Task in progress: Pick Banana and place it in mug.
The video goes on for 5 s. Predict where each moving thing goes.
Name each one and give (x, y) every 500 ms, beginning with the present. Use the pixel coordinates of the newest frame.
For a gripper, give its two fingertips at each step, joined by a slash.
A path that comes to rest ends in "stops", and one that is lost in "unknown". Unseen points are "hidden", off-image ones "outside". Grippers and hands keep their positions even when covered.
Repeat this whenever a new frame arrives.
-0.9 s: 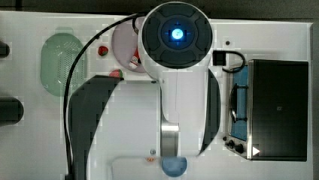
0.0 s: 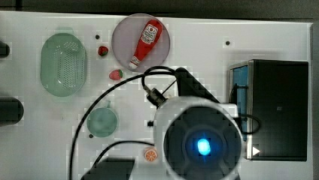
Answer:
peeled toy banana: (163, 101) (163, 101) hidden hidden hidden hidden hidden hidden hidden (93, 118) hidden
gripper: (186, 127)/(161, 101) (181, 121)/(160, 106) (179, 113)/(159, 102) (177, 111)/(159, 102) (174, 111)/(157, 103) (167, 105)/(158, 102) (167, 106)/(157, 102) (175, 108)/(163, 104) (171, 100)/(158, 94) (112, 109)/(100, 103) (84, 119)/(74, 112)

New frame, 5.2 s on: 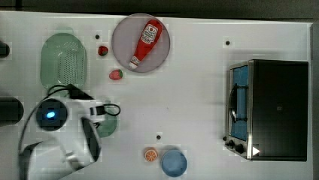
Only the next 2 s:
gripper: (93, 118)/(83, 111) (112, 126)/(97, 112) (108, 120)/(91, 104) (130, 104)/(107, 83) (203, 107)/(178, 76)

